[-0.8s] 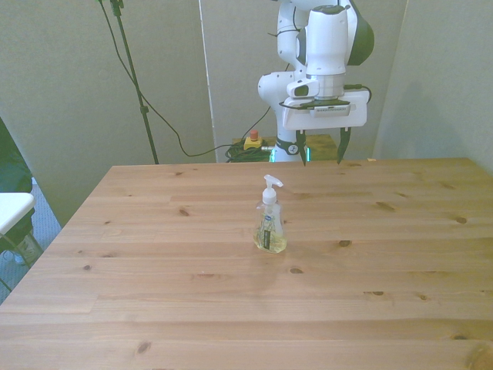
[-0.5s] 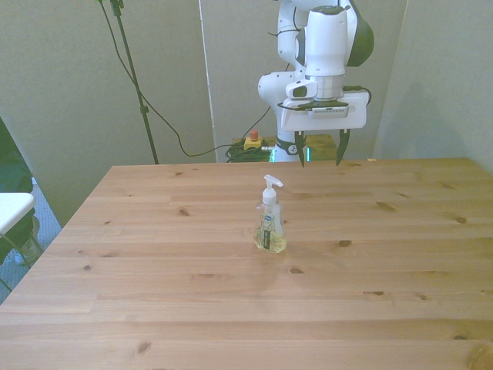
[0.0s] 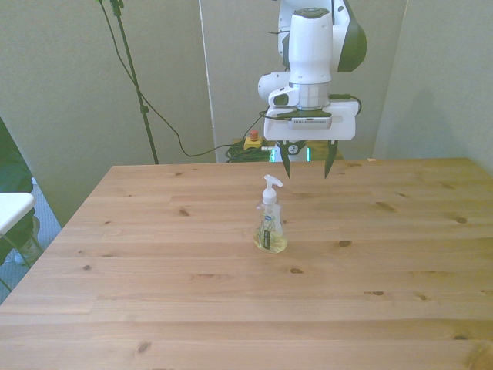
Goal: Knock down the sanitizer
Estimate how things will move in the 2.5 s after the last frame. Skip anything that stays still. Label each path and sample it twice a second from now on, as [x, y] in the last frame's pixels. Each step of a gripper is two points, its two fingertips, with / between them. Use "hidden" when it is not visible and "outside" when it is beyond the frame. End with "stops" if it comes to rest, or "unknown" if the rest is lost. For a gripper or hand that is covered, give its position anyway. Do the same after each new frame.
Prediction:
clear sanitizer pump bottle: [270, 222] [270, 222] [270, 225] [268, 241] [269, 265] [270, 284]
robot gripper: [290, 178]/[325, 178] [284, 192]/[305, 192] [275, 206]/[284, 207] [260, 219]/[266, 219] [265, 208]/[276, 208] [269, 199]/[284, 200]

